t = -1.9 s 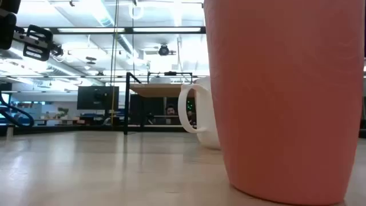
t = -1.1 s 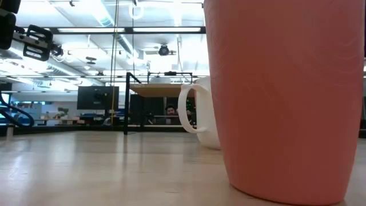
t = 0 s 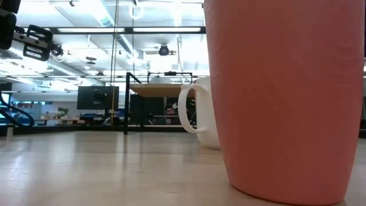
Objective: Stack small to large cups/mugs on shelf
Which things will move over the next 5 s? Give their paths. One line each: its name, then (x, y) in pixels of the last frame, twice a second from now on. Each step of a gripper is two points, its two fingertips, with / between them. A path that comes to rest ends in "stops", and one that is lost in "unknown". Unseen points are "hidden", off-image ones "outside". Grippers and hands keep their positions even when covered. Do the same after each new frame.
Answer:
robot's left gripper: outside outside outside (76, 24)/(74, 22) (80, 29)/(78, 26) (80, 32)/(78, 29) (80, 33)/(78, 31) (79, 36)/(78, 34) stops
robot's right gripper: (324, 13)/(316, 20) outside outside (291, 17)/(288, 23) (278, 20)/(277, 26) (262, 42)/(264, 45) (258, 52)/(260, 55) (239, 36)/(242, 40) (229, 49)/(233, 53) (227, 70)/(231, 74) (219, 73)/(224, 76)

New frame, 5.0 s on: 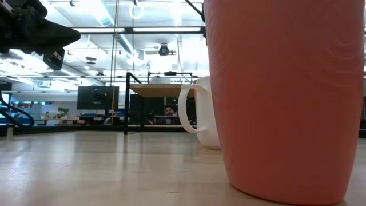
yellow plastic cup: hidden hidden hidden hidden hidden hidden hidden hidden (214, 72) (216, 34) hidden
robot's left gripper: (79, 37)/(78, 35) (79, 37)/(78, 35) (79, 44)/(78, 43) stops
robot's right gripper: (219, 73)/(224, 76) (219, 84)/(224, 87) (219, 77)/(223, 80) (219, 77)/(223, 80) (219, 77)/(223, 80) (222, 82)/(226, 84) (223, 85)/(227, 87) (225, 86)/(225, 86) (221, 57)/(221, 57) (230, 19)/(230, 19) (239, 40)/(239, 40)

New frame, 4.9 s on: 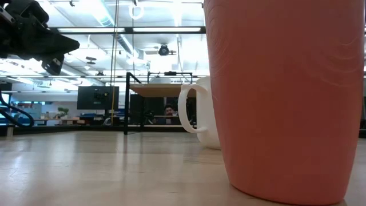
robot's right gripper: (237, 35)/(238, 35) (237, 53)/(237, 53) (237, 53)/(237, 53) (236, 53)/(238, 54) (237, 52)/(240, 53) (242, 32)/(244, 33) outside (316, 13)/(317, 18) outside outside outside

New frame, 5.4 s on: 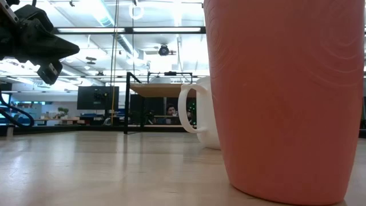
red plastic cup: (286, 96) (286, 96) (286, 96) (286, 96) (293, 88) (304, 74) (316, 60) (285, 41) (226, 20) (210, 40) (209, 52)
robot's left gripper: (78, 51)/(77, 50) (78, 52)/(77, 51) (78, 61)/(77, 60) (78, 66)/(77, 64) stops
robot's right gripper: outside outside (264, 12)/(263, 31) (277, 8)/(274, 29) (284, 23)/(280, 42) (284, 40)/(282, 52) (283, 49)/(282, 50) (280, 27)/(280, 27) (225, 9)/(225, 9) (210, 26)/(210, 26) (213, 38)/(213, 38)

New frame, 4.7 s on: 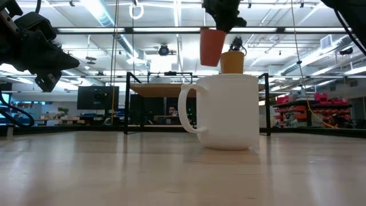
red plastic cup: (212, 48) (208, 54) (207, 57) (208, 59) (208, 61) (209, 64) (209, 65) (210, 66) (207, 68) (204, 69) (204, 70)
robot's right gripper: (217, 35)/(217, 35) (212, 42)/(212, 42) (211, 46)/(211, 46) (210, 46)/(210, 46) (210, 49)/(210, 49) (209, 49)/(209, 49) (211, 53)/(211, 53) (211, 55)/(212, 55) (207, 54)/(208, 55) stops

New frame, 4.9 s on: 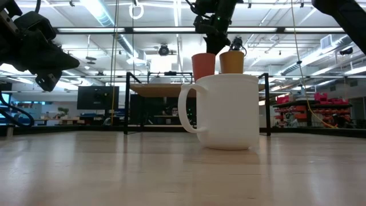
robot's right gripper: (206, 55)/(208, 55) (206, 54)/(207, 55) (209, 42)/(211, 43) (229, 3)/(232, 5) outside (302, 21)/(303, 24) (310, 64)/(311, 68) (313, 87)/(314, 91) (317, 103)/(319, 107) (318, 107)/(319, 111) (306, 108)/(308, 113)

